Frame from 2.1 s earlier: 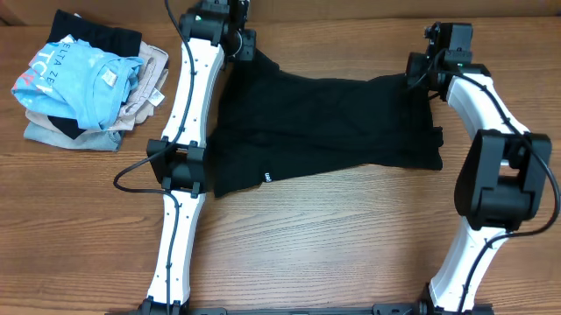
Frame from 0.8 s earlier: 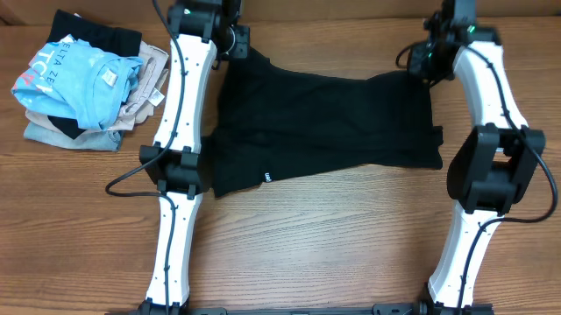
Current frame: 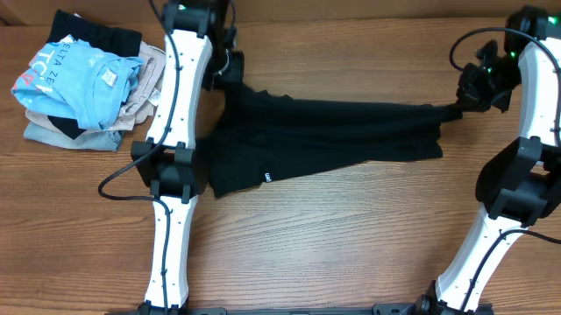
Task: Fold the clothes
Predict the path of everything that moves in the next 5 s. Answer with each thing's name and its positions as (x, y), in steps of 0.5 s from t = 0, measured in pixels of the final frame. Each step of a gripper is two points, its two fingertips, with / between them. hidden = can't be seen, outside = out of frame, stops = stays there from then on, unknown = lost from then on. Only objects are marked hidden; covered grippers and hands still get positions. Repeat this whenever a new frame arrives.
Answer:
black garment: (303, 137) (304, 145) (306, 152) (304, 154) (301, 155) (309, 154) (323, 152) (335, 151) stops
robot's left gripper: (233, 92)/(233, 92) (220, 119)/(220, 119) (205, 177)/(216, 178) (188, 143)/(232, 147) (182, 51)/(233, 52) (178, 47)/(229, 48) (169, 43)/(221, 43) (167, 44)/(219, 43) (188, 81)/(235, 80) (233, 133)/(273, 139) (253, 149)/(275, 155)
robot's right gripper: (456, 110)/(456, 110) (436, 126)/(436, 126) (431, 126)/(440, 130) (416, 114)/(446, 124) (407, 136)/(412, 138) (456, 136)/(457, 137) (442, 119)/(443, 119) (356, 151)/(370, 152) (363, 106)/(401, 112) (385, 103)/(424, 111) (392, 104)/(422, 109)

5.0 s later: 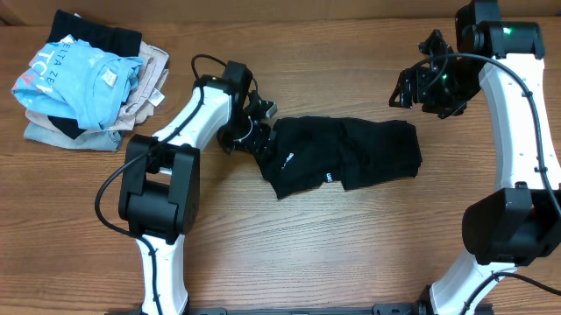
black garment: (335, 152) (323, 154) (327, 148) (330, 142) (337, 140) (338, 139) (338, 138) (337, 137) (337, 136) (345, 135) (360, 145)
robot's left gripper: (253, 149)/(275, 155) (247, 150)/(247, 150) (250, 120)/(250, 121) (323, 110)/(324, 110) (358, 142)/(358, 142) (380, 123)/(406, 138) (314, 38)/(354, 47) (279, 36)/(320, 41) (185, 51)/(228, 43) (176, 53)/(219, 46) (173, 59)/(216, 53)
robot's right gripper: (392, 104)/(422, 109) (390, 123)/(390, 123) (363, 148)/(363, 148) (363, 148)/(363, 148) (421, 93)/(421, 93) (465, 82)/(465, 82) (456, 84)/(456, 84) (363, 82)/(380, 87) (320, 101)/(340, 103) (342, 112)/(342, 112) (388, 152)/(388, 152)

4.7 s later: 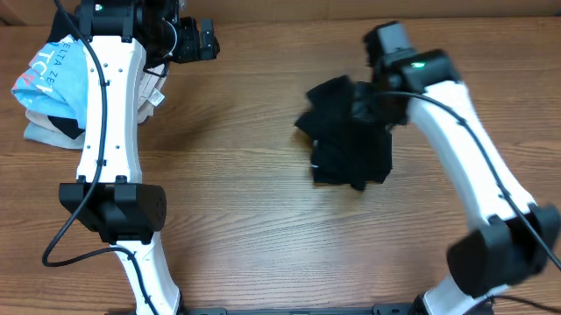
black garment: (348, 135) (367, 152) (370, 158) (367, 157) (367, 157) (367, 157) (367, 157) (371, 155) (383, 156) (388, 162) (388, 162)
robot's left gripper: (175, 56)/(218, 48) (171, 59)/(215, 53) (167, 59)/(212, 54) (166, 60)/(210, 55) (161, 65)/(207, 60) (161, 66)/(206, 62) (161, 66)/(206, 62) (160, 66)/(206, 62) (160, 66)/(205, 62) (161, 67)/(206, 63) (167, 72)/(212, 68)
robot's right gripper: (367, 116)/(367, 116) (400, 175)/(400, 175) (405, 153)/(428, 167) (391, 111)/(420, 122) (372, 139)/(402, 146) (374, 130)/(407, 138) (376, 139)/(401, 145) (400, 144)/(400, 144) (448, 159)/(448, 159) (432, 175)/(451, 189) (402, 138)/(404, 139)

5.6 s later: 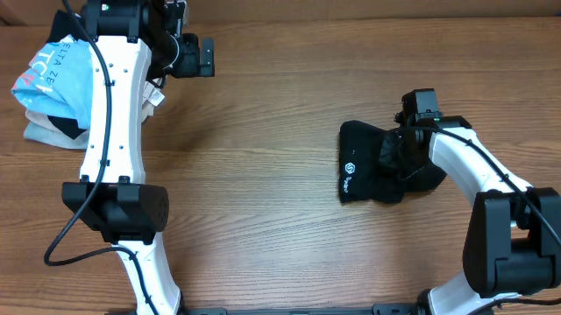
black garment: (388, 163) (350, 167) (327, 169) (327, 169) (326, 167) (310, 163) (305, 160) (306, 160) (304, 159) (292, 143) (262, 111)
robot's left gripper: (169, 73)/(214, 69) (166, 69)/(212, 66) (210, 98)/(255, 100) (297, 157)/(332, 182) (288, 177)/(310, 210) (234, 140)/(259, 172) (302, 144)/(328, 177) (308, 162)/(337, 190) (313, 165)/(326, 176) (307, 167)/(308, 168) (272, 92)/(274, 93)
robot's right gripper: (386, 163)/(386, 163) (337, 164)/(337, 164) (375, 85)/(384, 89) (435, 96)/(450, 105) (435, 96)/(452, 106) (435, 95)/(452, 106) (435, 96)/(455, 107) (438, 98)/(459, 109) (438, 99)/(460, 110) stops

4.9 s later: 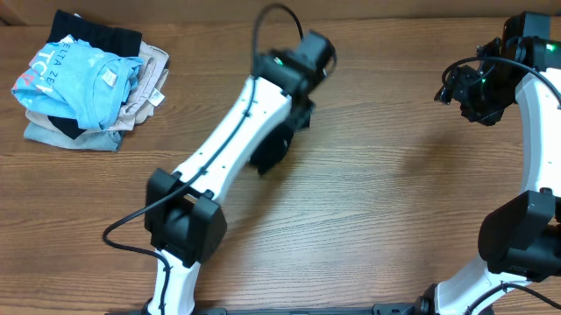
black garment: (278, 124) (183, 65) (70, 47) (18, 46) (47, 59) (66, 65) (69, 60) stops
robot's left gripper: (280, 106)/(282, 107) (188, 24)/(190, 25) outside (16, 17)/(18, 19) (81, 63)/(103, 81) (89, 55)/(132, 66) (182, 26)/(226, 34) (223, 32)/(266, 42) stops
robot's right gripper: (436, 99)/(462, 113) (436, 99)/(462, 113) (435, 103)/(461, 117) (435, 105)/(461, 119) (435, 103)/(461, 117) (436, 94)/(468, 109) (483, 28)/(537, 45) (488, 55)/(538, 67) (507, 26)/outside (437, 69)/(488, 77) (403, 154)/(447, 151)

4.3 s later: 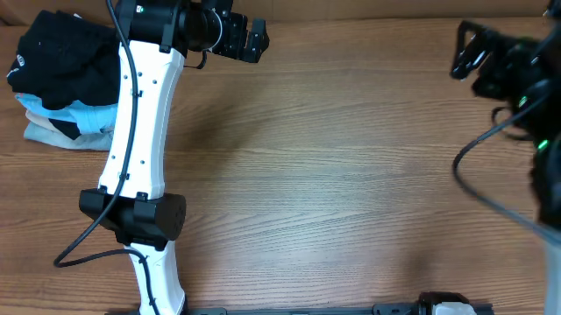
robot's left gripper: (223, 32)/(266, 42) (223, 32)/(266, 42) (223, 32)/(267, 42) (223, 32)/(267, 42) (223, 32)/(267, 42) (223, 32)/(267, 42) (223, 32)/(267, 42) (212, 28)/(258, 39) (164, 110)/(215, 126) (151, 169)/(205, 182) (148, 169)/(203, 181)
robot's right gripper: (461, 29)/(518, 43) (412, 132)/(457, 133) (395, 167)/(438, 164) (394, 176)/(435, 174) stops

